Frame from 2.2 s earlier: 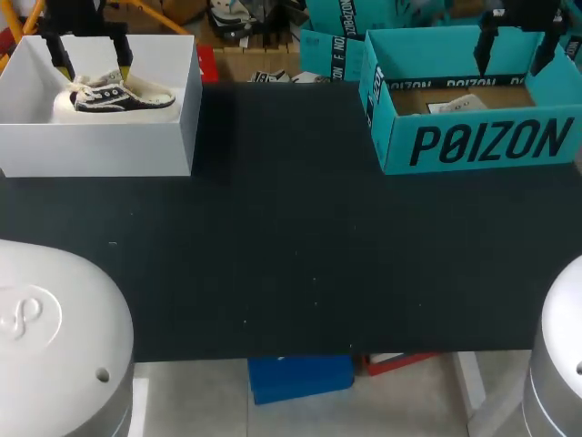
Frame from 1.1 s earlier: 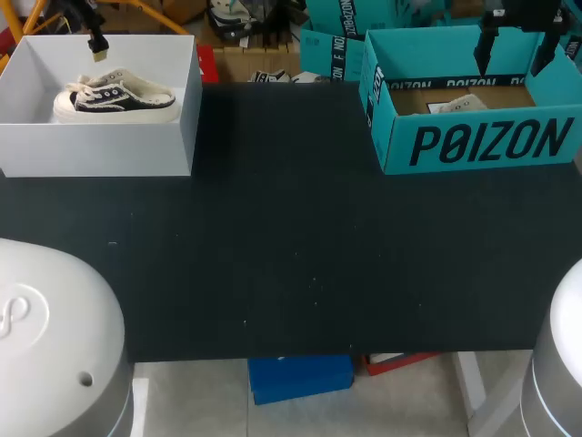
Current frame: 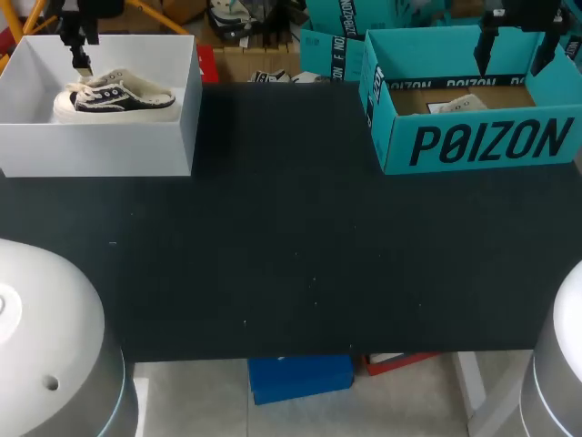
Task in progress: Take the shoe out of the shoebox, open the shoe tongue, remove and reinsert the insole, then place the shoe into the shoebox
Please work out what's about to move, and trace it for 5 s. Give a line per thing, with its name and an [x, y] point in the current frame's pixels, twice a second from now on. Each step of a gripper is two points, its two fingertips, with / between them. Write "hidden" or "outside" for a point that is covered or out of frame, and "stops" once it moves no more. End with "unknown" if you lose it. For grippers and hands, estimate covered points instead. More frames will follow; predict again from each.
black and white canvas shoe: [116, 102] [116, 102] [116, 102] [116, 102] [116, 102] [119, 92] [124, 66] [130, 40] [150, 28] [189, 40] [229, 51]
robot's left gripper: [94, 41]/[89, 70] [102, 66]/[97, 94] [114, 87]/[108, 111] [118, 99]/[115, 114] [122, 107]/[120, 117] [122, 111]/[122, 112] [126, 83]/[126, 84] [132, 50]/[132, 51] [144, 22]/[143, 23] [197, 39]/[197, 41] [235, 58]/[235, 60]

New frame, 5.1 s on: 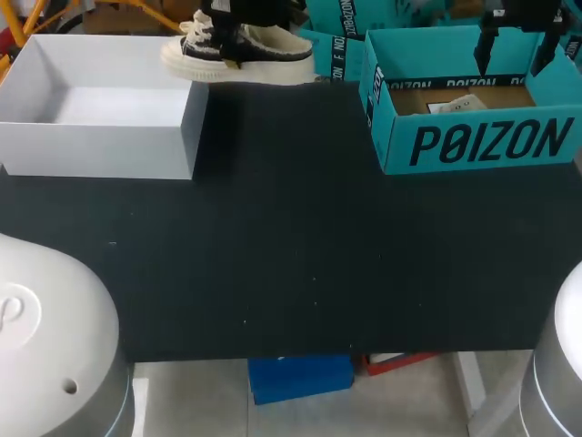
black and white canvas shoe: [237, 54] [233, 54] [242, 80] [251, 117] [256, 148] [256, 155] [258, 172] [260, 189] [262, 206] [263, 216] [264, 217]
robot's left gripper: [238, 59]/[238, 61] [235, 58]/[234, 60] [240, 60]/[240, 61] [266, 124]/[266, 126] [269, 153]/[270, 154] [267, 157]/[267, 159] [272, 178]/[272, 180] [278, 204]/[278, 206] [275, 219]/[275, 220] [277, 228]/[277, 229] [275, 205]/[275, 225]

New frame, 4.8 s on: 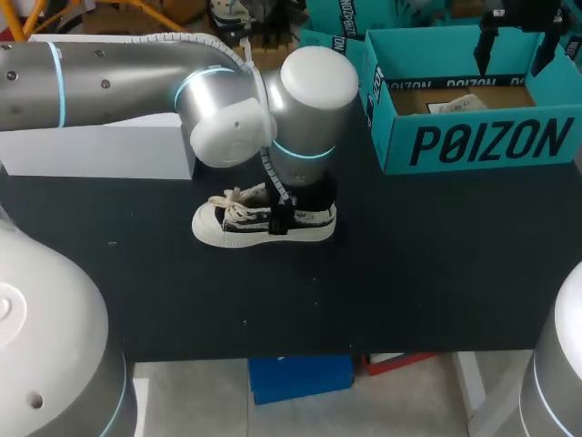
robot's left gripper: [278, 220]/[278, 229] [272, 179]/[273, 215] [247, 156]/[255, 194] [219, 153]/[226, 191] [190, 162]/[195, 199] [188, 162]/[192, 200] stops
robot's right gripper: [482, 71]/[529, 69] [482, 71]/[529, 69] [482, 71]/[528, 69] [482, 71]/[529, 69] [482, 71]/[528, 69] [482, 71]/[528, 69] [478, 59]/[520, 49] [468, 108]/[497, 80] [476, 117]/[483, 77] [436, 122]/[440, 80] [413, 155]/[401, 112]

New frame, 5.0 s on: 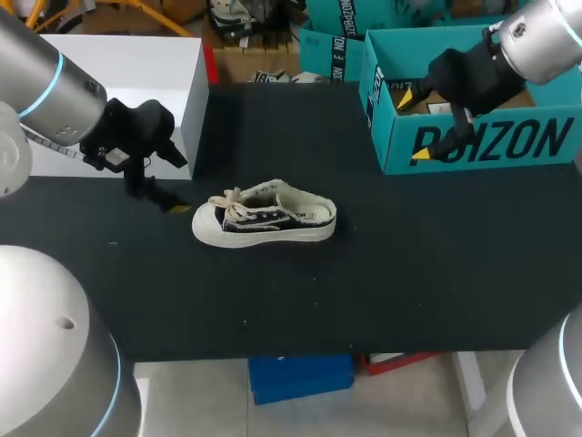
robot's right gripper: [413, 155]/[401, 112] [414, 148]/[398, 108] [378, 179]/[370, 137] [356, 201]/[352, 160] [341, 219]/[339, 179] [325, 224]/[320, 186] [318, 233]/[315, 197] [318, 238]/[316, 201] [318, 234]/[317, 199] [316, 239]/[315, 205] [311, 241]/[309, 206]

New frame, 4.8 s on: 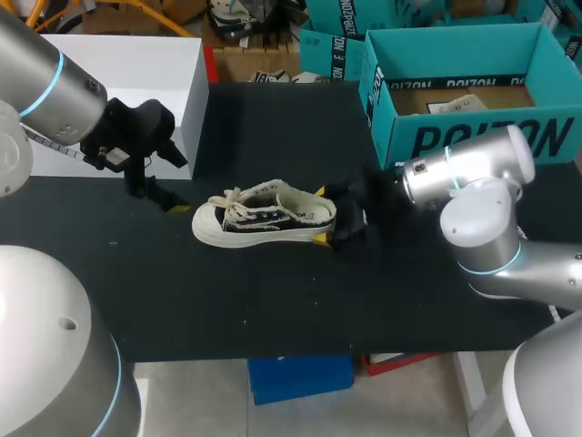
robot's left gripper: [186, 163]/[190, 202] [186, 163]/[190, 202] [200, 162]/[208, 200] [241, 158]/[268, 184] [257, 156]/[283, 181] [251, 163]/[285, 179] [241, 172]/[285, 181] [246, 175]/[292, 186] [240, 178]/[286, 189] [255, 179]/[299, 193] [258, 189]/[300, 204]

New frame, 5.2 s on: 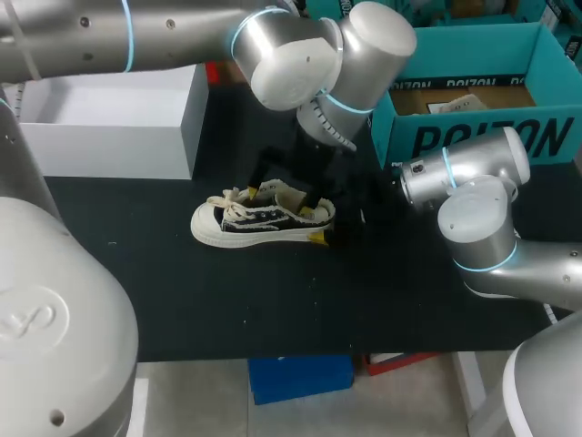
robot's left gripper: [256, 191]/[297, 205] [250, 196]/[290, 209] [264, 203]/[275, 206] [270, 199]/[271, 199] [272, 185]/[273, 186] [260, 182]/[261, 182] [232, 185]/[233, 185] [214, 196]/[215, 196] [208, 208]/[209, 208] [191, 212]/[211, 211] [179, 195]/[225, 191]

